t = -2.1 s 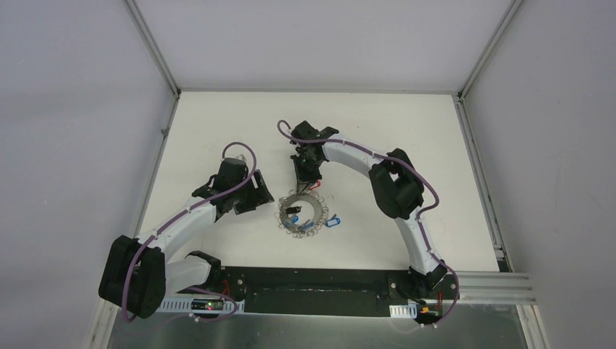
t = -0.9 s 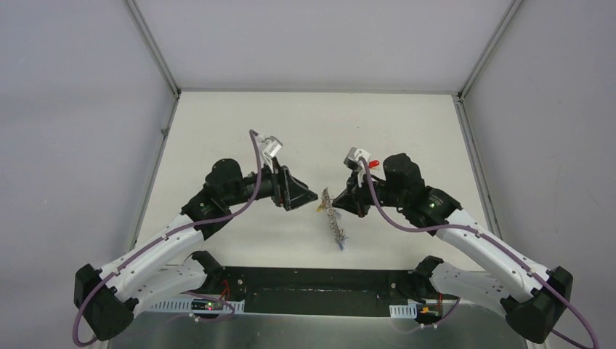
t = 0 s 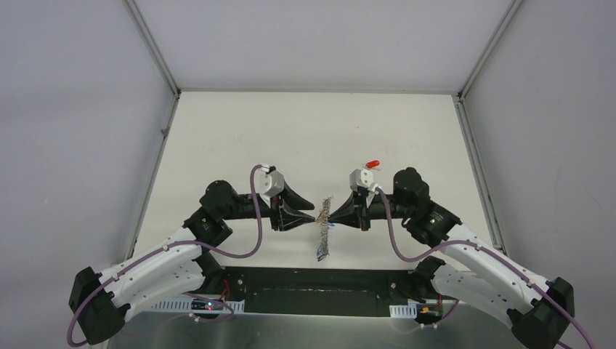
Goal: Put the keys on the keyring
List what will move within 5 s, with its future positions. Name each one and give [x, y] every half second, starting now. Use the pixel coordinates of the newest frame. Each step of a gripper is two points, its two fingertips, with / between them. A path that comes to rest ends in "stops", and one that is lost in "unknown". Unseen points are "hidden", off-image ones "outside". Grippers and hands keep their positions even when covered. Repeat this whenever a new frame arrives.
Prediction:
large metal keyring with small rings and tags: [324, 228] [327, 232] [326, 231] [328, 232] [325, 231] [324, 231] [323, 229] [318, 222] [311, 221] [310, 224] [309, 226]
robot's left gripper: [314, 207]/[315, 216] [324, 220]/[324, 226] [326, 216]/[326, 220] [326, 216]/[327, 219] [327, 214]/[327, 218] [329, 218]/[329, 218] [323, 211]/[323, 211] [313, 208]/[313, 208] [309, 206]/[309, 206] stops
robot's right gripper: [328, 219]/[328, 219] [327, 218]/[327, 218] [328, 219]/[328, 219] [328, 220]/[328, 220] [328, 221]/[328, 221] [329, 221]/[329, 221] [329, 224]/[329, 208] [326, 211]/[327, 199] [311, 209]/[311, 202] [308, 212]/[308, 206] [307, 210]/[307, 209]

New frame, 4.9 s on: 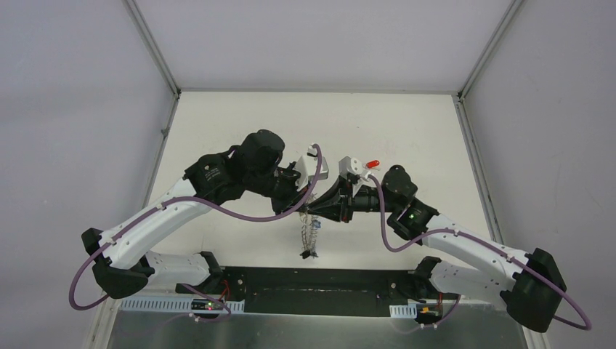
robot's left gripper: [308, 210]/[308, 210] [305, 205]/[307, 212] [295, 205]/[299, 219] [308, 207]/[309, 212] [310, 208]/[312, 214] [307, 210]/[308, 213] [309, 213]/[309, 214] [308, 212]/[308, 212] [303, 209]/[303, 209] [300, 214]/[300, 214] [299, 218]/[299, 218]
robot's right gripper: [307, 210]/[307, 208] [307, 210]/[307, 210] [310, 214]/[310, 214] [310, 214]/[310, 214] [310, 214]/[310, 214] [310, 214]/[310, 214] [310, 213]/[310, 213] [310, 215]/[310, 211] [312, 217]/[312, 203] [304, 219]/[303, 210] [300, 221]/[299, 215]

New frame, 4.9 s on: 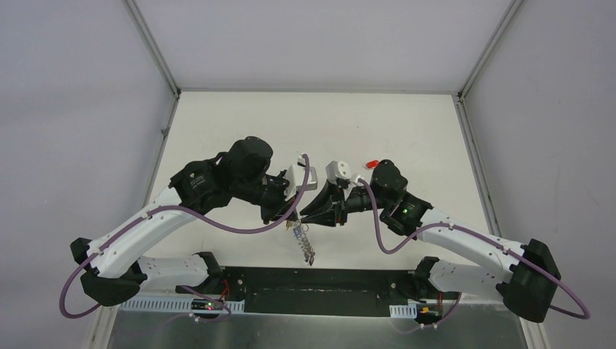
large metal keyring with small rings and tags: [301, 235] [300, 232] [301, 232] [303, 231] [304, 231] [302, 231] [301, 230] [297, 222] stops
robot's left gripper: [299, 218]/[299, 218] [299, 218]/[299, 219] [287, 212]/[288, 221] [297, 214]/[298, 220] [303, 218]/[303, 218] [302, 217]/[302, 217] [299, 217]/[299, 217] [294, 211]/[294, 211] [288, 207]/[288, 207] [293, 207]/[293, 207] [295, 204]/[295, 204]
robot's right gripper: [300, 220]/[300, 215] [299, 219]/[299, 219] [302, 221]/[302, 221] [303, 221]/[303, 221] [303, 220]/[303, 220] [303, 222]/[302, 214] [314, 223]/[317, 192] [314, 212]/[327, 188] [317, 192]/[335, 178] [338, 171]/[358, 174] [337, 169]/[361, 178]

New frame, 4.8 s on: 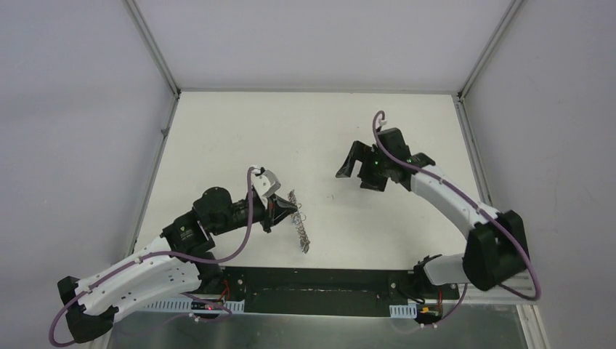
large metal keyring with small rings and tags: [298, 221] [293, 217] [288, 216] [285, 217] [286, 220] [286, 221] [287, 222] stops
key with red tag: hidden [372, 165] [372, 165] [372, 165] [372, 166] [372, 176] [372, 179] [372, 179] [372, 179] [369, 186] [360, 203]
robot's left gripper: [297, 206]/[297, 206] [290, 202]/[290, 202] [285, 205]/[285, 205] [282, 205]/[282, 205] [282, 207]/[282, 207] [282, 209]/[282, 209] [282, 210]/[282, 210] stops
robot's right gripper: [337, 175]/[359, 185] [346, 161]/[372, 166] [355, 156]/[371, 159] [359, 164]/[370, 165] [365, 165]/[365, 165] [364, 175]/[364, 175] [341, 204]/[341, 204] [355, 182]/[361, 184] [367, 163]/[377, 167] [361, 172]/[371, 177] [354, 206]/[362, 213]

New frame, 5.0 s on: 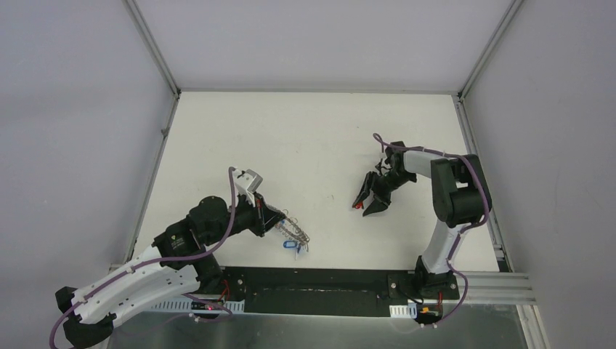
large metal keyring with small rings and tags: [290, 226] [290, 225] [291, 225] [291, 225] [291, 225] [291, 225] [291, 218] [296, 217] [298, 216] [303, 222] [297, 220]
key with red tag: [360, 203] [360, 201] [360, 200] [360, 200] [360, 200] [363, 188] [365, 180] [366, 170] [350, 177] [328, 201] [310, 212]
robot's left gripper: [284, 214]/[284, 214] [285, 212]/[285, 212] [285, 213]/[285, 213] [285, 213]/[285, 213] [285, 213]/[285, 213] [285, 212]/[285, 212] [285, 206]/[285, 206] [291, 202]/[291, 202] [293, 198]/[293, 198] [297, 205]/[297, 205] [298, 208]/[298, 208]
robot's right gripper: [353, 206]/[362, 214] [364, 186]/[371, 189] [364, 190]/[369, 192] [363, 193]/[365, 193] [364, 194]/[364, 194] [364, 185]/[364, 185] [367, 164]/[367, 164] [372, 162]/[372, 162] [354, 168]/[354, 168] [327, 198]/[327, 198] [311, 205]/[311, 205]

